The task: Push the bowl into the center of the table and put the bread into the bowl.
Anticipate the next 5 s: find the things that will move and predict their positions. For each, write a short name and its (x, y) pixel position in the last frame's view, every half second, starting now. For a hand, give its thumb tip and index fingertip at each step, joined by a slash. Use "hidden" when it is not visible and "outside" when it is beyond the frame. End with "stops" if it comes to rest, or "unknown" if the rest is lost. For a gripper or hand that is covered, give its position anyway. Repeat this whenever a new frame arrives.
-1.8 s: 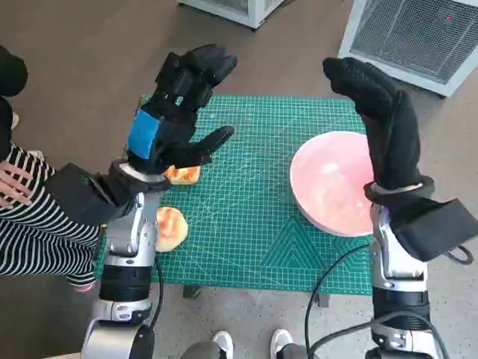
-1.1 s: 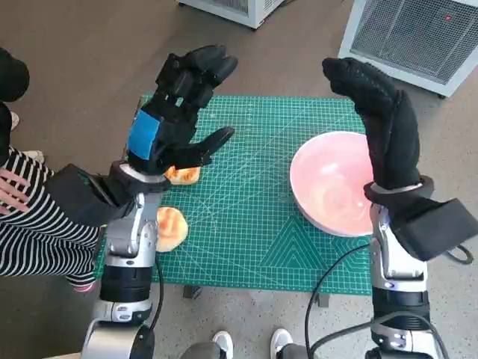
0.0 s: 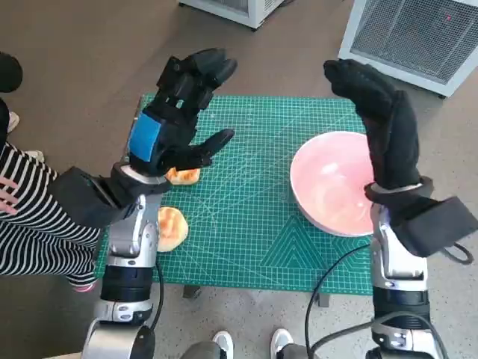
pink bowl: (349, 183) (349, 183) (349, 183) (349, 183) (349, 183) (330, 183) (305, 182) (285, 182) (277, 181) stops
left robot hand: (232, 132)/(235, 62) (229, 133)/(232, 62) (230, 134)/(232, 63) (228, 134)/(230, 63) (226, 136)/(226, 63) (221, 138)/(219, 65) (214, 141)/(211, 68) (208, 144)/(200, 71) (207, 144)/(200, 73) (207, 145)/(199, 73) (218, 142)/(213, 67)
right robot hand: (403, 93)/(344, 63) (477, 95)/(447, 67) (477, 130)/(469, 110) (477, 155)/(474, 141) (458, 164)/(434, 153) (422, 152)/(387, 145) (393, 132)/(358, 128) (373, 123)/(338, 120) (367, 115)/(332, 113) (383, 101)/(344, 96) (391, 91)/(342, 71)

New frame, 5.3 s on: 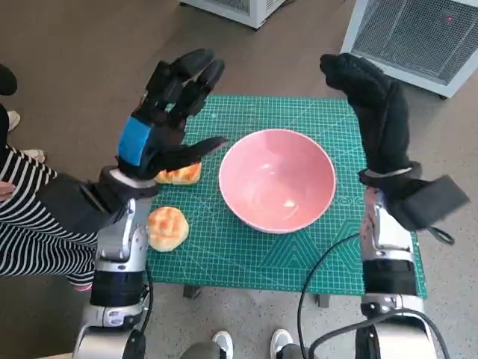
long bread roll: (171, 168) (171, 168) (171, 168) (171, 168) (171, 168) (171, 168) (171, 168) (171, 168) (171, 168) (173, 171) (177, 155)
left robot hand: (225, 140)/(221, 63) (236, 135)/(235, 50) (236, 133)/(236, 47) (212, 131)/(225, 50) (159, 134)/(180, 70) (152, 154)/(179, 103) (156, 169)/(181, 123) (161, 186)/(181, 144) (165, 190)/(184, 150) (167, 184)/(187, 150) (171, 165)/(193, 134)
right robot hand: (396, 85)/(341, 57) (400, 91)/(338, 58) (398, 91)/(337, 60) (398, 91)/(337, 58) (400, 92)/(340, 60) (401, 94)/(341, 62) (402, 95)/(342, 62) (406, 96)/(345, 63) (407, 98)/(347, 65) stops

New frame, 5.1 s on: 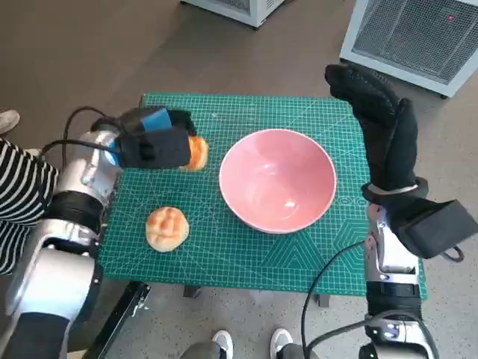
long bread roll: (178, 152) (191, 112) (214, 89) (251, 120) (260, 157) (257, 191) (272, 185) (271, 188) (269, 191) stops
left robot hand: (172, 162)/(194, 132) (184, 128)/(211, 93) (205, 108)/(237, 69) (237, 135)/(275, 102) (242, 157)/(288, 117) (237, 174)/(293, 123) (186, 171)/(239, 107) (160, 194)/(213, 134) (135, 219)/(190, 165) (129, 236)/(182, 187) (139, 244)/(188, 200)
right robot hand: (406, 100)/(346, 67) (411, 101)/(349, 67) (415, 101)/(352, 67) (420, 103)/(355, 69) (427, 105)/(362, 70) (435, 105)/(370, 69) (433, 107)/(368, 70) (430, 107)/(365, 70) (427, 106)/(362, 71) (429, 106)/(363, 71) (434, 106)/(368, 71)

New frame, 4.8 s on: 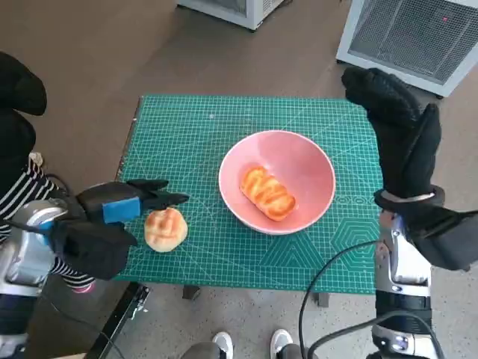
round bread bun: (166, 229) (166, 229) (166, 229) (164, 225) (163, 209) (192, 178) (240, 158) (259, 166) (279, 173) (290, 178) (293, 179)
left robot hand: (136, 243)/(187, 197) (144, 245)/(190, 206) (149, 242)/(189, 210) (144, 230)/(185, 212) (141, 211)/(184, 194) (167, 180)/(214, 160) (214, 161)/(264, 138) (236, 170)/(284, 144) (258, 179)/(305, 150) (268, 158)/(303, 92) (260, 129)/(268, 51)
right robot hand: (432, 105)/(367, 70) (437, 107)/(371, 71) (436, 108)/(372, 73) (436, 108)/(372, 72) (437, 107)/(373, 72) (439, 107)/(375, 71) (439, 108)/(376, 72) (442, 112)/(378, 75) (444, 116)/(380, 78) (445, 112)/(381, 74) (446, 99)/(379, 60)

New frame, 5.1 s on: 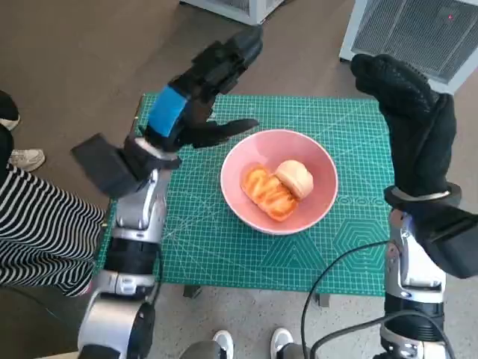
left robot hand: (257, 123)/(259, 43) (248, 122)/(251, 43) (240, 121)/(243, 43) (232, 120)/(235, 43) (235, 123)/(237, 46) (238, 126)/(238, 48) (239, 128)/(240, 52) (244, 132)/(242, 56) (244, 134)/(241, 59) (241, 137)/(239, 63) (238, 138)/(238, 65)
right robot hand: (446, 96)/(379, 57) (438, 93)/(372, 55) (431, 90)/(365, 53) (423, 87)/(358, 52) (422, 87)/(358, 52) (419, 88)/(357, 54) (416, 90)/(356, 56) (414, 91)/(356, 56) (413, 92)/(356, 58) (414, 95)/(356, 59) (415, 96)/(356, 61)

